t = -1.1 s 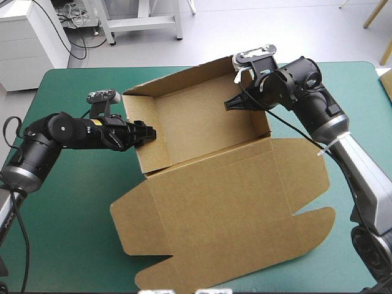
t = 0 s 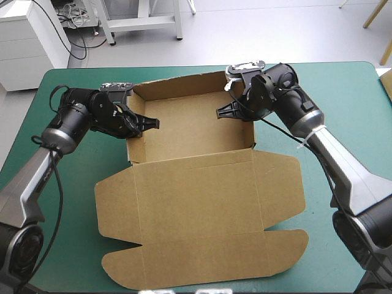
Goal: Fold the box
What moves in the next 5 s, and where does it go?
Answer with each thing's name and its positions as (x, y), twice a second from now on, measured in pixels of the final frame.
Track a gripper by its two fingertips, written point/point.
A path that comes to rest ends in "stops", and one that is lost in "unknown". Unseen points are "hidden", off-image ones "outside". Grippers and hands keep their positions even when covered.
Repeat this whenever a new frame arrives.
open brown cardboard box: (197, 184) (194, 192) (193, 195) (195, 193) (195, 193) (196, 193) (198, 194) (201, 195) (213, 191) (264, 170) (321, 161)
left gripper: (141, 126)/(144, 129) (143, 132)/(146, 135) (142, 133)/(153, 135) (137, 118)/(156, 121) (124, 96)/(137, 105) (109, 109)/(116, 131) (101, 154)/(109, 186) (93, 199)/(102, 240) (88, 227)/(98, 274) stops
right gripper: (241, 114)/(245, 113) (235, 124)/(239, 124) (227, 125)/(237, 126) (220, 110)/(237, 114) (220, 93)/(238, 98) (225, 93)/(242, 97) (228, 106)/(240, 108) (231, 118)/(238, 118) (242, 123)/(245, 122) (302, 113)/(306, 113) (367, 110)/(371, 112)

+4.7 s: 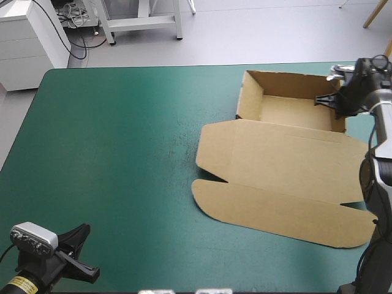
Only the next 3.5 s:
open brown cardboard box: (289, 159) (339, 162) stops
right gripper: (333, 108)/(337, 108) (386, 111)/(390, 114) (365, 99)/(377, 99) (342, 86)/(361, 83) (321, 98)/(346, 90) (311, 205)/(331, 181) (314, 251)/(334, 218) (315, 268)/(334, 231)

